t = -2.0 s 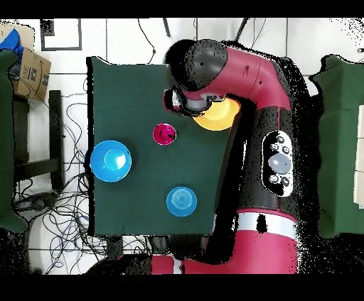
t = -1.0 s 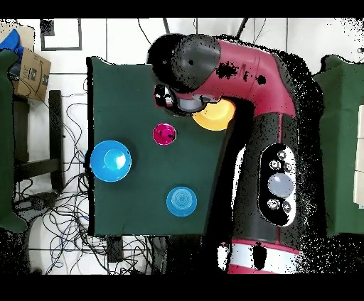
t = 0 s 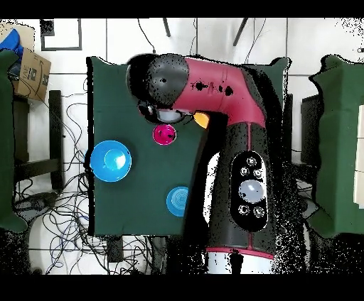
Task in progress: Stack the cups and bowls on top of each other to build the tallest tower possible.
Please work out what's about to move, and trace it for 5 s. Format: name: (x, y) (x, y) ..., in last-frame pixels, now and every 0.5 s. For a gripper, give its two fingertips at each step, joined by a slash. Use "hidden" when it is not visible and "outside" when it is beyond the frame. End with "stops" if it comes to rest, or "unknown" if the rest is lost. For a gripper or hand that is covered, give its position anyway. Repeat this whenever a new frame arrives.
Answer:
gripper: (160, 111)/(174, 109) (155, 118)/(168, 117) (152, 119)/(165, 118) (138, 121)/(151, 120) (130, 121)/(144, 120) (134, 115)/(147, 114) (136, 116)/(149, 115) (133, 120)/(145, 120) (120, 126)/(133, 126) (115, 125)/(128, 124) (126, 121)/(137, 120)

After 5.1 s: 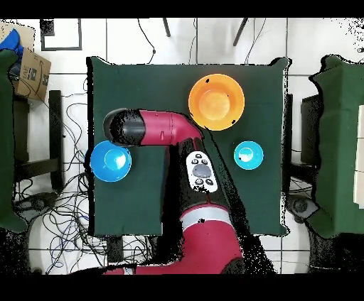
gripper: (127, 121)/(139, 120) (132, 125)/(144, 124) (137, 125)/(148, 124) (131, 122)/(143, 121) (109, 127)/(120, 125) (98, 135)/(110, 132) (107, 139)/(118, 134) (118, 138)/(128, 133) (132, 141)/(143, 136) (142, 144)/(153, 140) (142, 145)/(153, 142)

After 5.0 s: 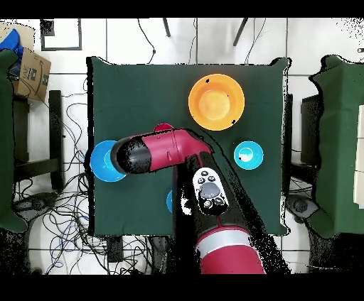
gripper: (142, 145)/(153, 142) (136, 141)/(148, 137) (135, 139)/(147, 136) (134, 142)/(146, 139) (132, 144)/(144, 141) (127, 143)/(139, 141) (125, 145)/(137, 143) (121, 151)/(132, 150) (125, 153)/(136, 153) (131, 147)/(142, 147) (136, 141)/(147, 141)

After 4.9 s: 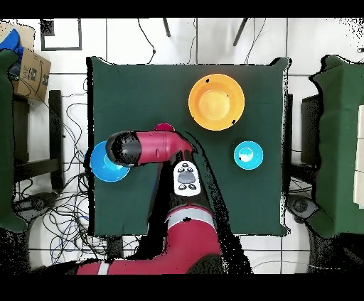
gripper: (135, 141)/(146, 142) (135, 139)/(145, 141) (130, 144)/(140, 145) (123, 147)/(134, 148) (123, 142)/(134, 144) (128, 142)/(139, 144) (130, 145)/(141, 147) stops

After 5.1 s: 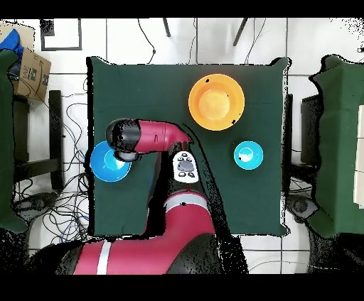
gripper: (129, 147)/(139, 149) (128, 147)/(139, 149) (128, 146)/(139, 148) (128, 144)/(138, 146) (128, 144)/(138, 146) (127, 144)/(137, 146) (119, 140)/(130, 142) (112, 133)/(124, 135) (108, 129)/(119, 132) (105, 131)/(117, 132) (103, 134)/(114, 134)

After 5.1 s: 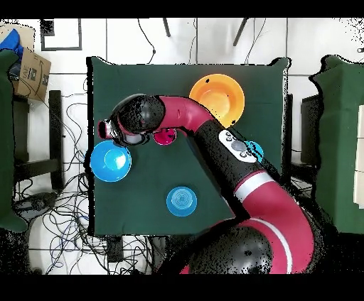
gripper: (103, 135)/(115, 134) (107, 134)/(119, 131) (108, 133)/(121, 129) (117, 132)/(130, 129) (120, 130)/(133, 127) (124, 130)/(137, 128) (125, 131)/(138, 128) (134, 132)/(147, 130) (156, 125)/(169, 124) (162, 118)/(176, 117) (166, 108)/(179, 107)

